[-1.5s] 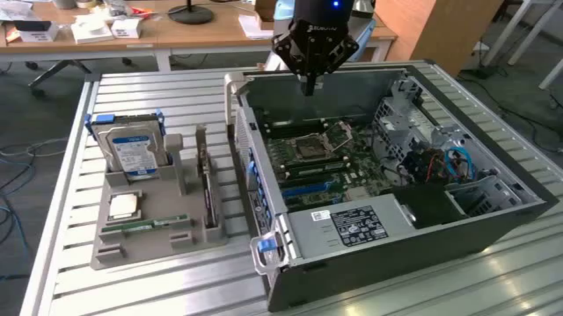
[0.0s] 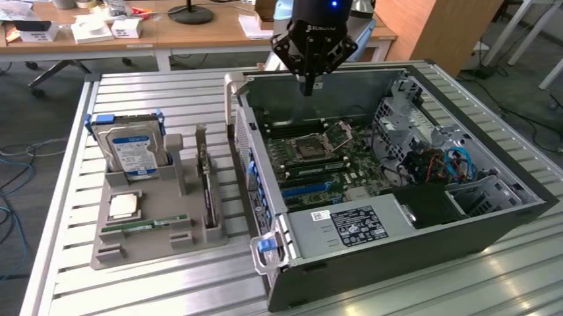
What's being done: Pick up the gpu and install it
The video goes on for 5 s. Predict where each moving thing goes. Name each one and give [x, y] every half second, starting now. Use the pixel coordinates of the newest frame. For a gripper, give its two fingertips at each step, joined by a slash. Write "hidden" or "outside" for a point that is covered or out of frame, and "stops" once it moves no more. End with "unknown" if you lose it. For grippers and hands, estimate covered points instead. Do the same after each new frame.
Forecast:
gripper: [305, 91]/[305, 91] [300, 92]/[300, 92] [294, 92]/[293, 92] [285, 93]/[285, 93] [273, 94]/[273, 94] [264, 95]/[263, 95] [255, 95]/[254, 95] [245, 96]/[245, 96] [236, 97]/[235, 97] [227, 97]/[227, 97] [220, 97]/[220, 98]

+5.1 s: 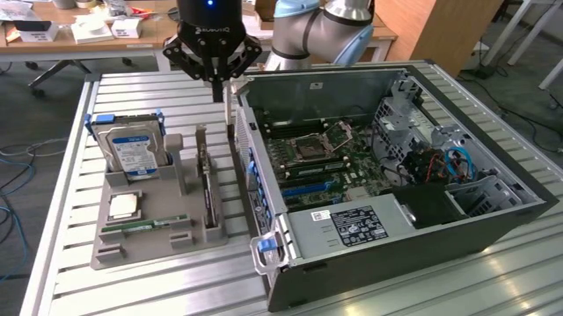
gripper: [219, 98]/[218, 98] [212, 98]/[212, 98] [207, 98]/[207, 98] [207, 98]/[206, 98] [203, 99]/[203, 99] [202, 99]/[202, 99] [201, 100]/[201, 100] [200, 103]/[200, 103] [200, 105]/[200, 105] [200, 108]/[200, 108] [200, 110]/[199, 110]

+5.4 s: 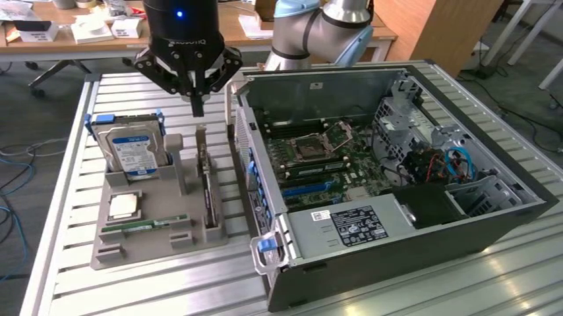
gripper: [200, 112]/[199, 112] [199, 114]/[199, 114] [199, 117]/[199, 117] [198, 120]/[197, 120] [197, 123]/[196, 123] [196, 125]/[195, 125] [194, 125]/[194, 125] [193, 125]/[193, 125] [193, 125]/[193, 125] [193, 125]/[193, 125] [199, 125]/[187, 126]

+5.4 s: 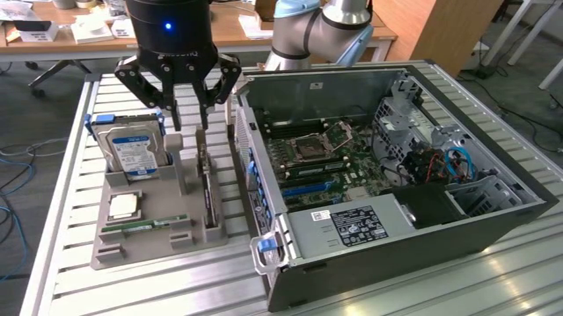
gripper: [205, 124]/[181, 126] [205, 125]/[181, 126] [205, 129]/[182, 130] [206, 133]/[183, 135] [207, 138]/[184, 140] [207, 142]/[185, 144] [208, 146]/[185, 148] [208, 151]/[186, 152] [209, 155]/[187, 156] [209, 158]/[188, 160] [210, 162]/[189, 164]

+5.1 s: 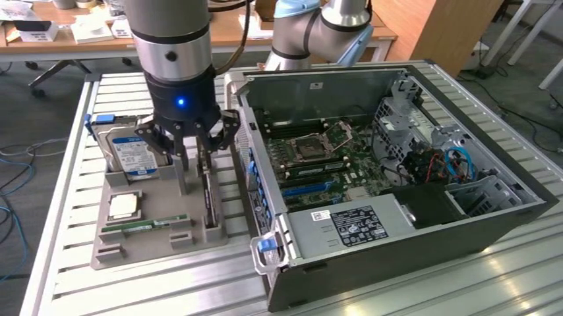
gripper: [210, 163]/[189, 165] [210, 166]/[190, 168] [210, 169]/[190, 171] [211, 170]/[190, 172] [211, 172]/[191, 174] [211, 174]/[191, 176] [211, 176]/[191, 178] [212, 176]/[192, 178] [215, 175]/[195, 177] stops

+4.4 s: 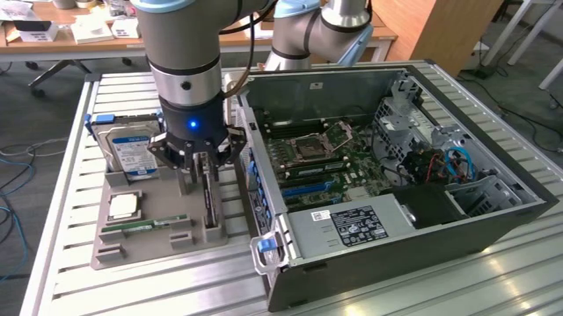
gripper: [217, 175]/[197, 177] [217, 175]/[197, 177] [217, 178]/[198, 180] [217, 180]/[198, 182] [218, 183]/[199, 185] [218, 184]/[199, 186] stops

